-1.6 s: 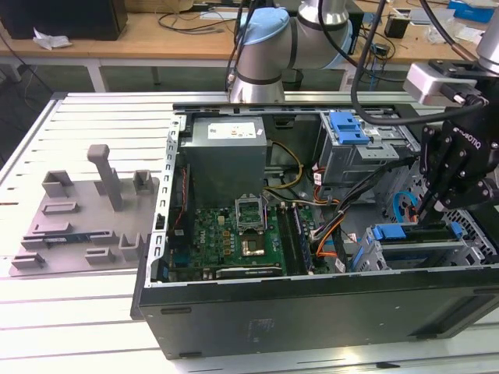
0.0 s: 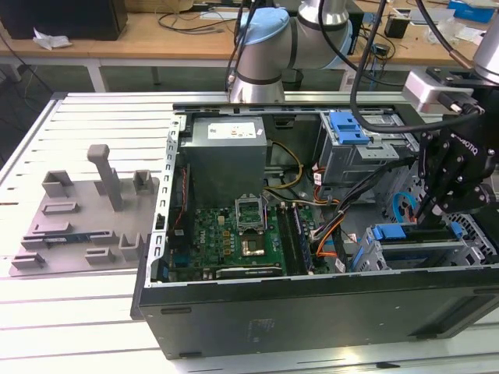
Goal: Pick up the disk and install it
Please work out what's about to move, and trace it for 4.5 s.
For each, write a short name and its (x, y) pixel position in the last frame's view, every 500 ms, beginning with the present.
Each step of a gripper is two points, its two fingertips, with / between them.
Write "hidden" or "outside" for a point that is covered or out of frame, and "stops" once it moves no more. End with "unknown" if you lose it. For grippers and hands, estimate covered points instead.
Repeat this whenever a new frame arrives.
gripper: (423, 217)/(426, 221) (423, 216)/(425, 220) (423, 216)/(426, 219) (422, 216)/(425, 220) (421, 218)/(424, 221) (420, 219)/(423, 223) (420, 220)/(422, 223) (419, 221)/(422, 224) (418, 219)/(422, 224) (421, 187)/(436, 207)

